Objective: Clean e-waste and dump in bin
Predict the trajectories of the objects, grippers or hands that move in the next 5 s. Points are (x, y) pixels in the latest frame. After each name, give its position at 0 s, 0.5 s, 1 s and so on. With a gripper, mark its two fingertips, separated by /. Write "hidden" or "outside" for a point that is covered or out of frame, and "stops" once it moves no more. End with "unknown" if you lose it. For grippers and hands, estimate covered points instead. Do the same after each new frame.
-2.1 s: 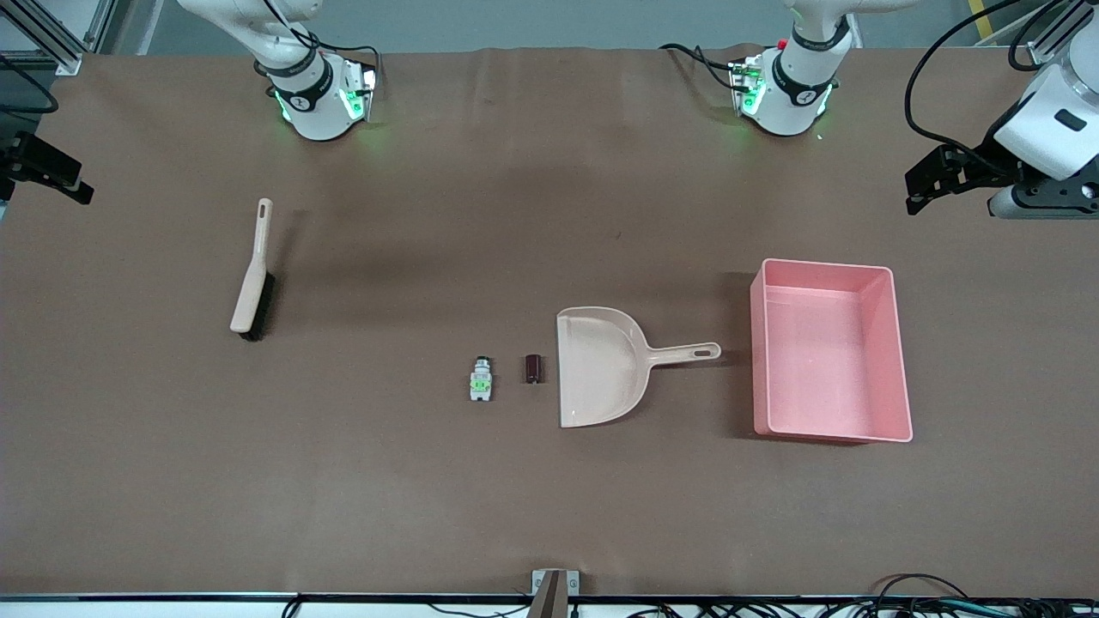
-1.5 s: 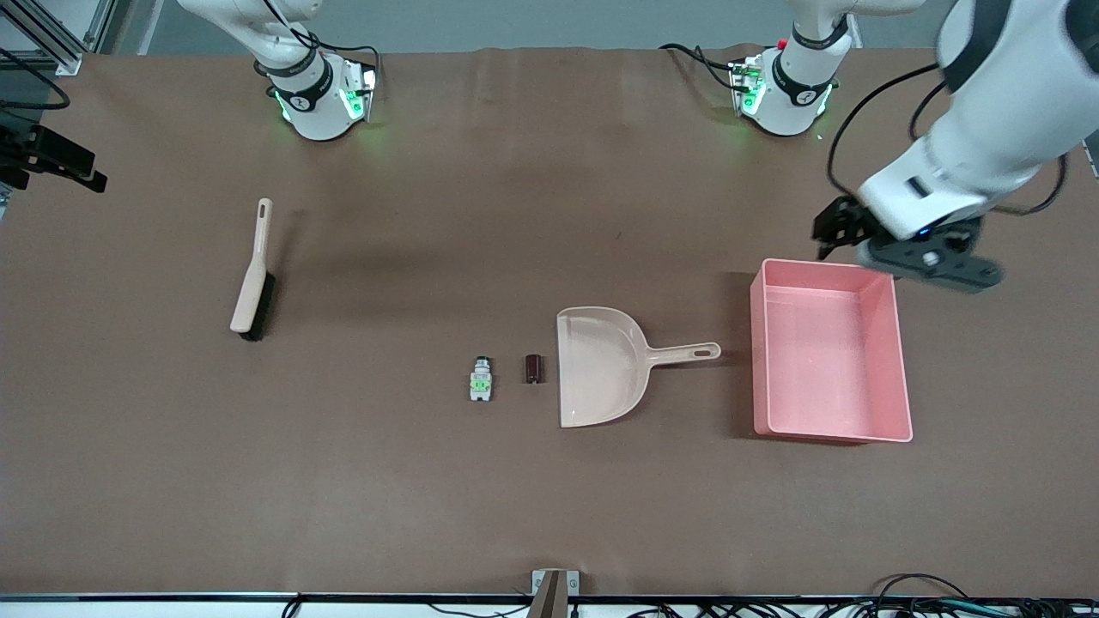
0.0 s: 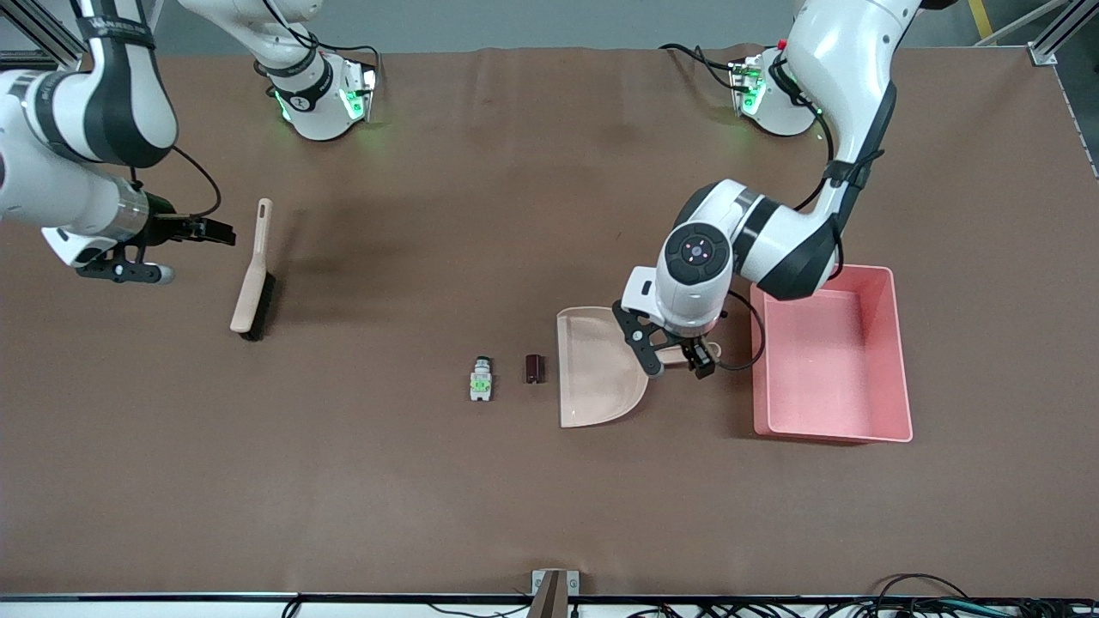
hand brush with black bristles: (256, 276) (256, 276) (256, 276) (256, 276) (256, 276) (256, 276) (256, 276) (258, 276) (258, 276) (264, 279) (298, 287)
robot's left gripper: (669, 324)/(694, 366) (670, 333)/(682, 374) (665, 336)/(674, 375) (659, 339)/(665, 374) (660, 345)/(664, 375) (660, 349)/(663, 373) stops
robot's right gripper: (182, 236)/(231, 239) (218, 239)/(263, 243) (230, 247)/(273, 247) (233, 267)/(275, 266) (238, 276)/(274, 275) (244, 278)/(272, 277) (246, 281)/(271, 280) (249, 282)/(268, 281) (249, 282)/(268, 281) (249, 282)/(268, 282) (291, 295)/(310, 294)

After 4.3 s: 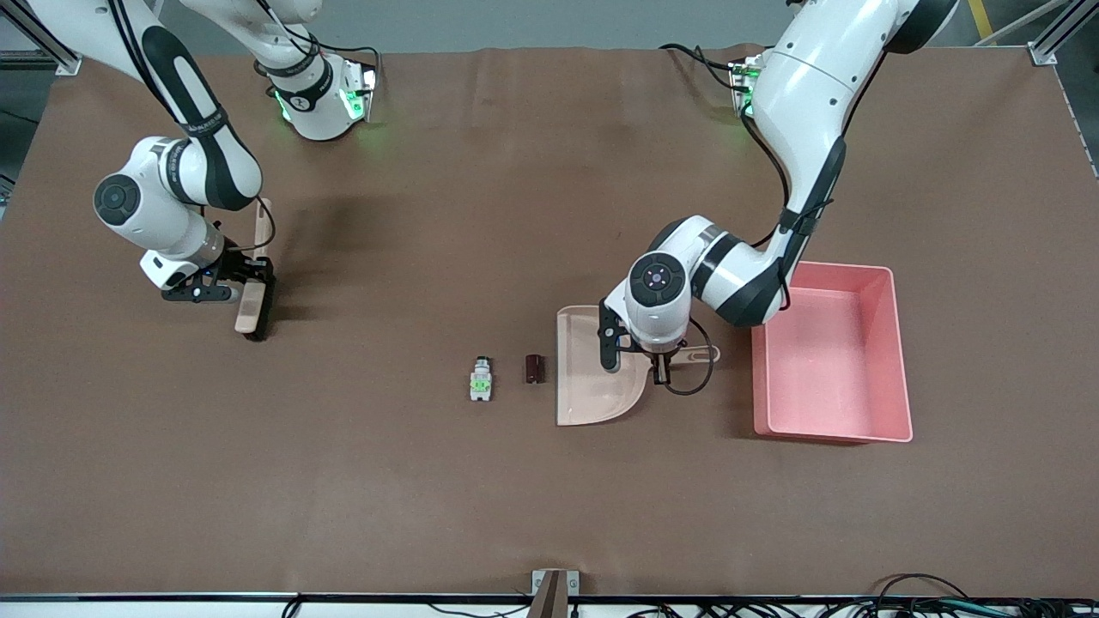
hand brush with black bristles: (258, 276) (276, 282) (327, 293) (357, 289) (403, 310) (437, 336) (460, 337) (484, 337) (501, 332) (519, 327) (542, 323)
white and green electronic part: (481, 379) (481, 379) (481, 379) (481, 379) (481, 379) (481, 379) (486, 380) (492, 381) (507, 380) (523, 377) (542, 375)
dark brown capacitor: (534, 367) (534, 367) (534, 367) (534, 367) (534, 367) (534, 367) (534, 367) (534, 367) (534, 367) (544, 367) (568, 365)
robot's right gripper: (249, 281)/(268, 281) (268, 289)/(287, 288) (317, 300)/(337, 299) (345, 294)/(364, 295) (391, 313)/(411, 315) (427, 341)/(446, 343) (462, 339)/(482, 341) (476, 340)/(495, 343) (490, 334)/(510, 337) (509, 330)/(529, 333) (532, 324)/(551, 327)

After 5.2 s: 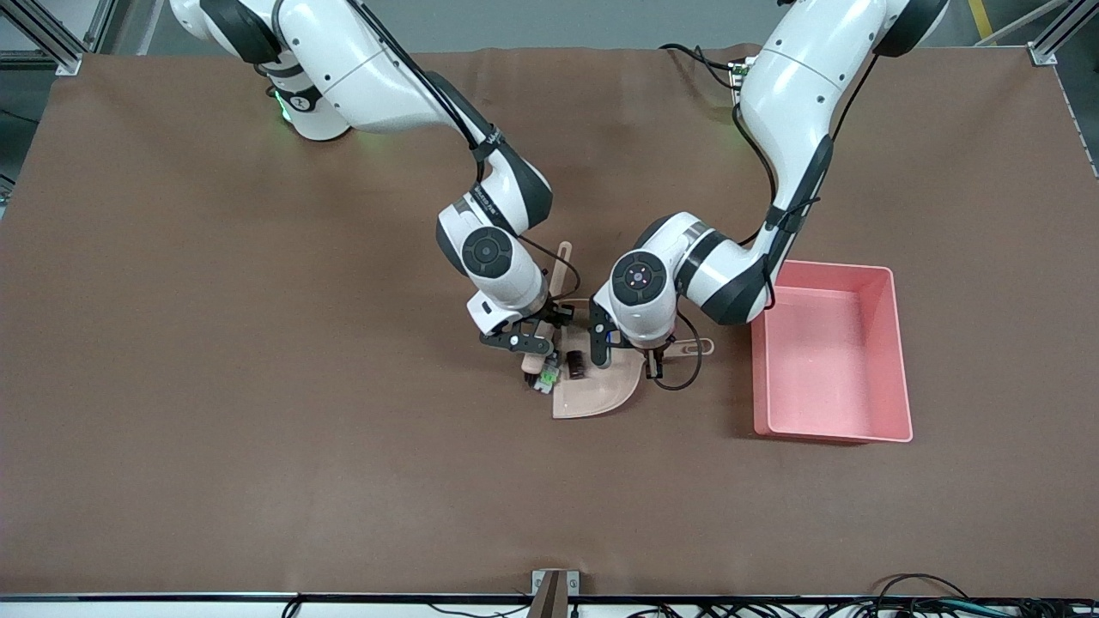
hand brush with black bristles: (549, 321) (562, 313) (575, 306) (558, 308) (530, 313) (473, 317) (399, 310) (308, 289) (279, 273) (265, 272) (255, 271)
beige dustpan: (610, 357) (610, 357) (610, 357) (610, 358) (611, 360) (604, 367) (594, 373) (603, 375) (665, 374) (760, 381) (855, 374)
white and green electronic part: (548, 374) (559, 372) (570, 370) (574, 370) (575, 372) (568, 378) (558, 383) (567, 386) (627, 387) (720, 394) (813, 389)
dark brown capacitor: (575, 364) (601, 362) (621, 359) (627, 360) (627, 362) (620, 368) (612, 375) (621, 378) (682, 377) (776, 381) (871, 375)
robot's left gripper: (654, 346)/(655, 362) (654, 346)/(655, 362) (654, 346)/(655, 362) (654, 346)/(656, 362) (656, 348)/(657, 364) (648, 357)/(649, 373) (638, 363)/(639, 379) (652, 368)/(653, 385) (712, 357)/(716, 376) (814, 366)/(819, 386) (924, 364)/(929, 384)
robot's right gripper: (539, 320)/(558, 323) (554, 314)/(574, 317) (570, 304)/(589, 308) (562, 306)/(582, 311) (527, 314)/(547, 319) (462, 320)/(483, 324) (390, 316)/(411, 317) (301, 291)/(321, 293) (262, 277)/(281, 279) (255, 274)/(274, 276) (247, 272)/(265, 273)

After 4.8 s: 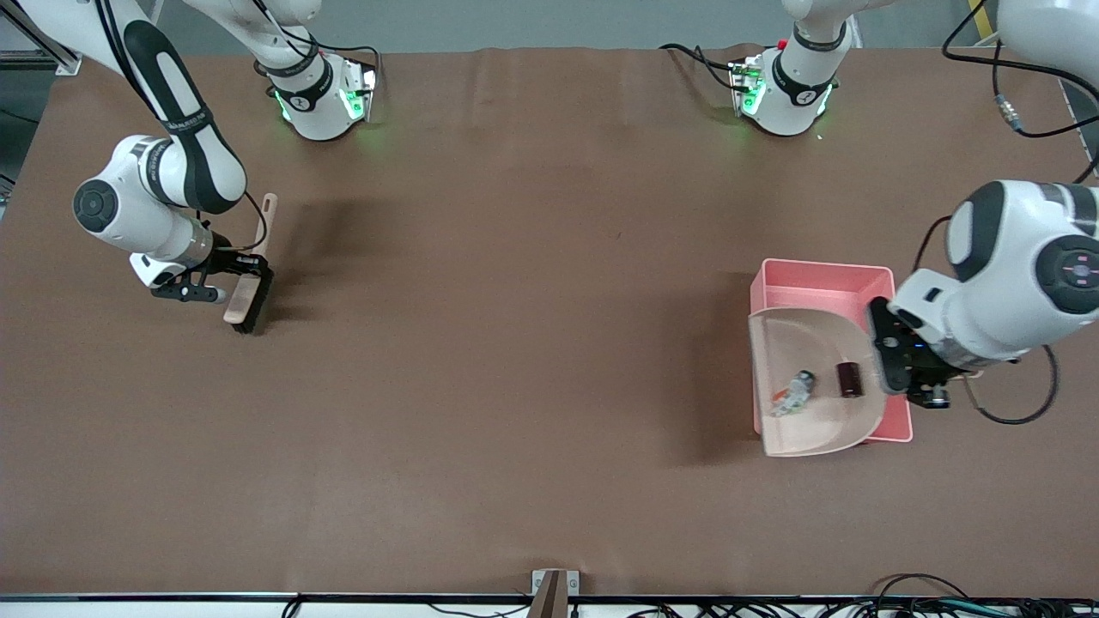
beige dustpan: (835, 379) (892, 363) (917, 352) (925, 359) (934, 366) (832, 361) (728, 356) (626, 352) (616, 359) stops
white and green electronic part: (793, 393) (851, 380) (872, 369) (833, 394) (794, 420) stops
dark brown capacitor: (850, 379) (909, 367) (905, 355) (840, 372) (774, 389) stops
robot's left gripper: (891, 366)/(896, 386) (956, 355)/(960, 374) (980, 347)/(982, 366) (996, 352)/(999, 372) (998, 357)/(1000, 378) (915, 365)/(919, 385) (743, 354)/(746, 373) (671, 339)/(673, 356) (662, 350)/(663, 367) stops
robot's right gripper: (246, 273)/(265, 274) (250, 271)/(268, 272) (250, 273)/(268, 274) (244, 276)/(272, 279) (235, 279)/(274, 282) (211, 276)/(254, 278) (140, 248)/(194, 248) (40, 212)/(111, 212) (24, 210)/(101, 210) (13, 215)/(89, 219) (18, 228)/(87, 236)

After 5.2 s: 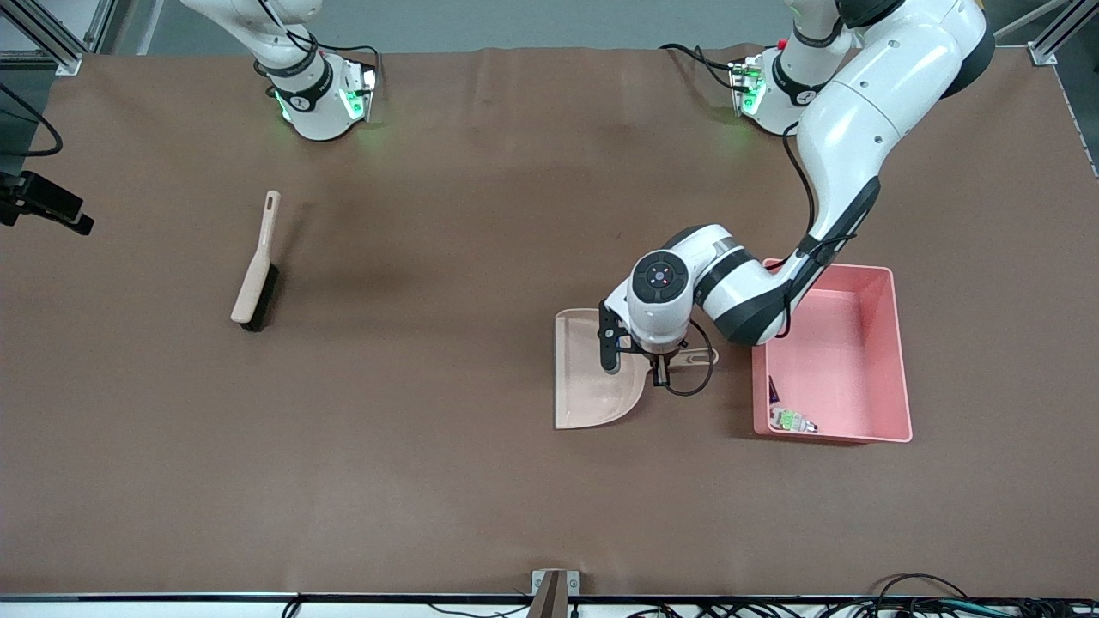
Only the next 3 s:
robot's left gripper: (658, 356)/(659, 372) (660, 351)/(666, 389) (713, 348)/(753, 393) (782, 317)/(850, 338) (871, 281)/(944, 287) (900, 224)/(973, 225) (901, 211)/(974, 212)

